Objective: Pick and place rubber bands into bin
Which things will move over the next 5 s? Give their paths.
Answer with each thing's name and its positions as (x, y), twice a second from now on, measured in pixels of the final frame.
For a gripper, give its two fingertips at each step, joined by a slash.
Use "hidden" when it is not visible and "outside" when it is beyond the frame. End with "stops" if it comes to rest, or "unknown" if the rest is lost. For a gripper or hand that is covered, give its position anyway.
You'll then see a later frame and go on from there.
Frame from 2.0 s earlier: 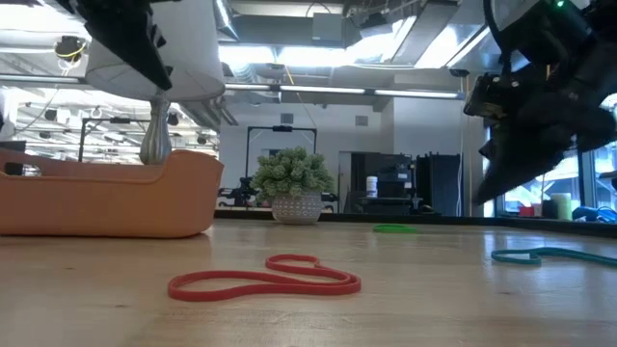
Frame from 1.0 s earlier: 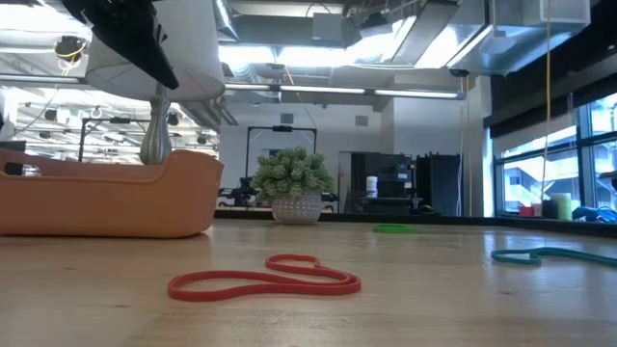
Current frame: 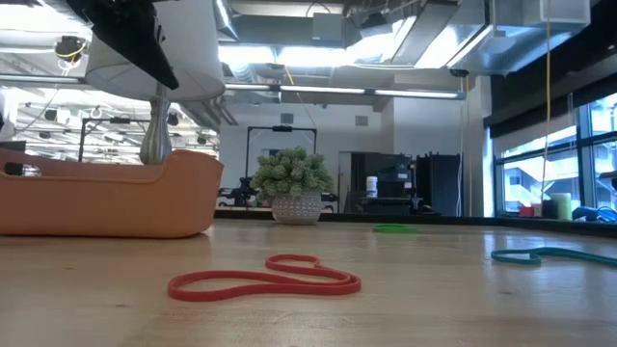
black rubber band: hidden hidden hidden hidden hidden hidden hidden hidden hidden (327, 127) (193, 119)
robot's left gripper: (176, 88)/(176, 87) (176, 88)/(176, 87) (176, 88)/(176, 87) (177, 87)/(177, 87) (177, 87)/(177, 87) (177, 87)/(177, 87) (177, 87)/(177, 87) (177, 87)/(177, 87) (174, 93)/(174, 93) (148, 109)/(148, 109) (141, 92)/(141, 92)
robot's right gripper: outside outside outside outside outside outside outside outside (553, 126)/(553, 126) (301, 92)/(301, 92) (190, 100)/(190, 100)

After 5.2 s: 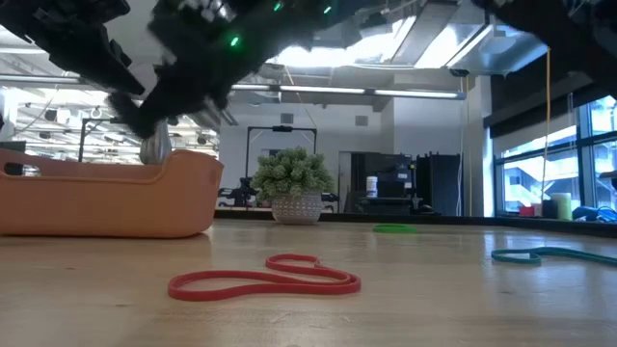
red rubber band: (266, 280) (266, 280) (266, 280) (266, 280) (266, 280) (266, 280) (266, 280) (266, 280) (266, 280) (260, 269) (240, 192)
black rubber band: (130, 115) (143, 151) hidden hidden hidden hidden hidden hidden hidden hidden hidden
robot's left gripper: (142, 91)/(142, 91) (142, 91)/(142, 91) (142, 91)/(142, 91) (142, 90)/(142, 90) (141, 91)/(141, 91) (144, 87)/(144, 87) (192, 94)/(192, 94) (328, 90)/(323, 87) (360, 183)/(345, 189) (312, 274)/(298, 282) (265, 170)/(265, 170)
robot's right gripper: (140, 117)/(140, 117) (128, 178)/(133, 179) (153, 132)/(159, 134) (208, 129)/(208, 130) (303, 146)/(303, 146) (381, 150)/(381, 150) (467, 192)/(467, 192) (490, 208)/(490, 208) (526, 217)/(526, 217) (544, 217)/(543, 217) (530, 213)/(530, 213)

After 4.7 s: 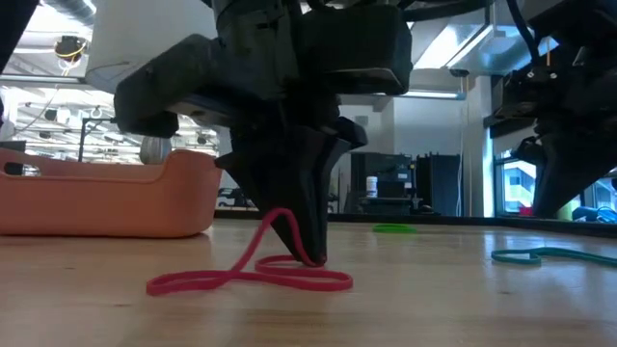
red rubber band: (256, 262) (229, 145) (143, 56) (101, 156) hidden hidden hidden hidden hidden hidden hidden
robot's left gripper: (293, 285)/(292, 286) (252, 85)/(252, 85) (156, 24)/(156, 24) (115, 130)/(115, 130) (115, 178)/(114, 179) (120, 171)/(115, 174) (178, 136)/(177, 136) (282, 76)/(282, 76) (285, 75)/(285, 75) stops
robot's right gripper: (543, 216)/(543, 217) (530, 213)/(529, 213) (527, 212)/(527, 212) (523, 209)/(522, 209) (521, 208)/(520, 208) (520, 207)/(520, 207) (520, 207)/(519, 207) (507, 196)/(506, 197) outside outside outside

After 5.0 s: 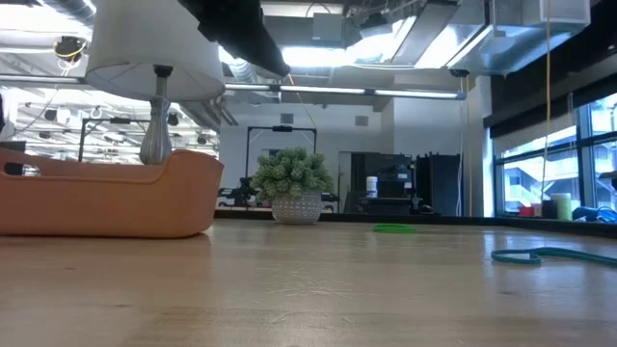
green rubber band: hidden hidden hidden hidden hidden hidden hidden hidden hidden (505, 117) (419, 69)
robot's left gripper: (287, 74)/(287, 73) (294, 66)/(294, 66) (294, 69)/(294, 69) (306, 116)/(306, 116) (335, 132)/(335, 132) (339, 129)/(339, 128) (340, 128)/(340, 128) (340, 127)/(340, 127) (354, 109)/(354, 109) (384, 58)/(392, 49) (402, 78)/(426, 55)
robot's right gripper: outside outside outside outside outside outside outside outside outside (485, 95)/(484, 95) (402, 41)/(402, 41)

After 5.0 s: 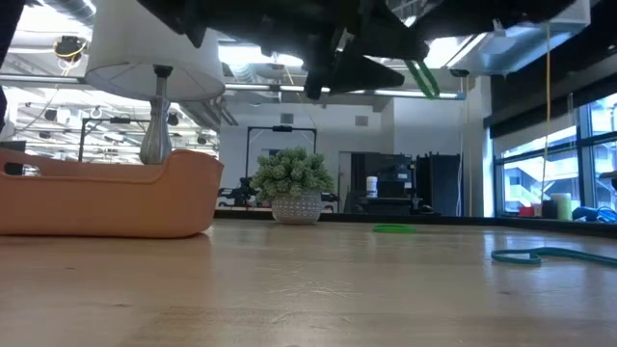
green rubber band: (419, 69) (409, 65) (385, 101) (267, 94) (174, 109) hidden hidden hidden hidden hidden hidden
robot's left gripper: (402, 78)/(426, 55) (410, 74)/(414, 69) (396, 104)/(396, 104) (260, 77)/(260, 76) (181, 130)/(181, 130) (161, 198)/(161, 199) (176, 148)/(177, 148) (248, 89)/(249, 87) (317, 94)/(317, 94) (269, 131)/(269, 131) (213, 80)/(213, 80)
robot's right gripper: (402, 41)/(402, 41) (398, 33)/(398, 33) (399, 35)/(399, 39) (453, 119)/(455, 119) (452, 135)/(454, 131) (452, 135)/(454, 131) (453, 136)/(454, 131) (453, 136)/(454, 131) (453, 136)/(454, 135) (452, 138)/(454, 138) (531, 198)/(517, 203)

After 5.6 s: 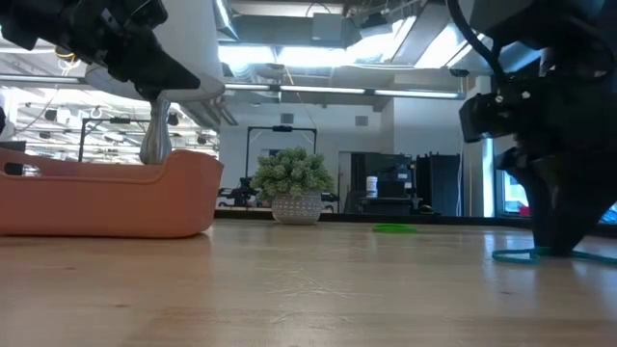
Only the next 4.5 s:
teal rubber band: (555, 256) (420, 148) (333, 82) (315, 79) (301, 76) (297, 69) (270, 89) (208, 114) (146, 140) (96, 160)
robot's left gripper: (199, 83)/(199, 83) (205, 72)/(204, 70) (235, 56)/(233, 38) (271, 47)/(272, 23) (290, 67)/(295, 46) (290, 67)/(291, 61) (275, 63)/(275, 63) (141, 89)/(141, 89) (45, 153)/(45, 153) (62, 165)/(61, 162)
robot's right gripper: (575, 275)/(559, 270) (416, 161)/(416, 161) (305, 34)/(305, 34) (293, 49)/(293, 49) (289, 50)/(289, 50) (287, 46)/(287, 46) (298, 67)/(303, 72) (378, 163)/(378, 162) (409, 211)/(409, 209) (408, 210)/(407, 208)

